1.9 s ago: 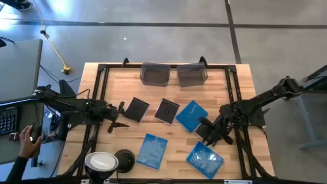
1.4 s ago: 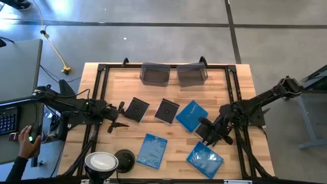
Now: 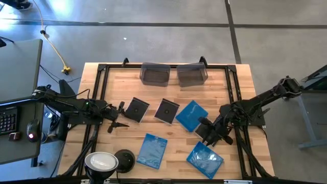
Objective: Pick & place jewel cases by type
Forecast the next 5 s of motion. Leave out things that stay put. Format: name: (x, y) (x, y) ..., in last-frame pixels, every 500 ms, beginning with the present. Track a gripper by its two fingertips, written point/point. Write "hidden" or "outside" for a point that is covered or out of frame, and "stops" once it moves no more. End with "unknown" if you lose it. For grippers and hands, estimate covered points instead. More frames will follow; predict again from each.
robot's left gripper: (132, 119)/(130, 126) (132, 119)/(130, 126) (132, 119)/(130, 126) (134, 108)/(133, 114) (133, 105)/(134, 112) (129, 93)/(132, 99) (129, 91)/(131, 96) (130, 99)/(132, 104) (129, 99)/(131, 103) (125, 101)/(128, 104) (124, 99)/(128, 102)
robot's right gripper: (206, 146)/(203, 144) (206, 146)/(203, 144) (206, 146)/(203, 144) (206, 146)/(203, 144) (206, 146)/(203, 144) (206, 146)/(203, 144) (206, 146)/(203, 144) (207, 146)/(205, 144) (188, 120)/(187, 116) (162, 96)/(163, 93) (155, 106)/(155, 103)

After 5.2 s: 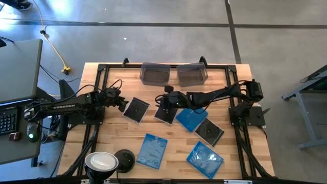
robot's left gripper: (125, 98)/(129, 101) (126, 101)/(129, 103) (125, 101)/(129, 103) (124, 102)/(128, 104) (124, 102)/(128, 104) (124, 104)/(128, 105) (130, 107)/(134, 108) (130, 106)/(134, 107) stops
robot's right gripper: (155, 106)/(156, 102) (151, 111)/(153, 104) (146, 118)/(147, 112) (147, 118)/(148, 112) (146, 116)/(148, 111) (146, 116)/(148, 111) (147, 117)/(148, 111) stops

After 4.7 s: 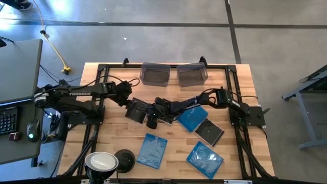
black CD jewel case: (137, 111) (137, 109) (138, 109) (139, 109) (141, 109) (143, 109) (145, 108) (145, 107) (145, 107) (145, 107) (146, 102)
robot's left gripper: (130, 106)/(134, 108) (131, 103)/(135, 106) (132, 102)/(136, 105) (133, 103)/(136, 106) (133, 103)/(137, 106) (138, 102)/(140, 106) (140, 101)/(142, 105) (139, 101)/(142, 105) (139, 101)/(140, 102) (139, 99)/(140, 100) (143, 95)/(143, 96)
robot's right gripper: (148, 114)/(150, 109) (148, 115)/(150, 109) (148, 115)/(150, 109) (150, 115)/(152, 110) (150, 117)/(152, 112) (151, 115)/(153, 109) (150, 112)/(152, 106) (149, 111)/(151, 106) (150, 111)/(152, 106) (150, 110)/(152, 105) (159, 95)/(161, 89)

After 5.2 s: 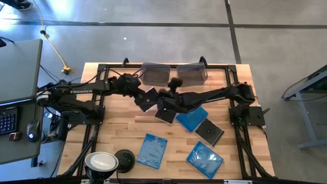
black CD jewel case: (148, 100) (154, 84) (152, 81) (140, 84) (129, 88) stops
robot's left gripper: (145, 92)/(146, 93) (149, 78)/(150, 80) (148, 68)/(149, 69) (149, 66)/(149, 66) (138, 59)/(141, 64) (117, 49)/(121, 53) (110, 52)/(114, 54) (113, 51)/(116, 53) (119, 54)/(121, 56) (120, 46)/(123, 49) (122, 45)/(124, 48)
robot's right gripper: (164, 88)/(167, 83) (172, 80)/(176, 75) (172, 81)/(176, 75) (171, 83)/(175, 77) (158, 91)/(159, 85) (152, 99)/(153, 93) (146, 105)/(148, 99) (144, 106)/(146, 101) stops

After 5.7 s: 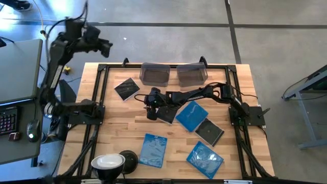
robot's left gripper: (108, 42)/(112, 45) (101, 79)/(103, 82) (111, 91)/(112, 92) (113, 83)/(113, 83) (117, 77)/(117, 77) stops
robot's right gripper: (144, 108)/(145, 102) (144, 108)/(145, 102) (142, 107)/(144, 101) (140, 106)/(141, 100) (134, 95)/(136, 90) (129, 91)/(131, 87) (128, 93)/(129, 89) (128, 91)/(130, 87) (132, 93)/(134, 89) (133, 100)/(134, 95) (124, 100)/(124, 95)

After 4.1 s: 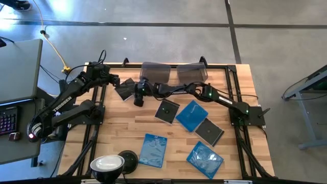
black CD jewel case: (127, 89) (127, 89) (127, 89) (127, 90) (131, 95) (137, 103) (141, 107) stops
robot's left gripper: (118, 75)/(118, 75) (118, 75)/(118, 76) (118, 75)/(118, 75) (118, 75)/(118, 75) (117, 76)/(118, 76) (123, 88)/(123, 88) (127, 92)/(127, 93) (127, 90)/(129, 91) (128, 96)/(130, 97) stops
robot's right gripper: (133, 95)/(135, 91) (134, 101)/(134, 97) (122, 99)/(122, 93) (129, 100)/(129, 96) (134, 111)/(133, 107) (143, 117)/(142, 114) (144, 112)/(144, 109) (147, 114)/(146, 111) (150, 119)/(150, 116) (149, 115)/(150, 113) (148, 111)/(149, 108)

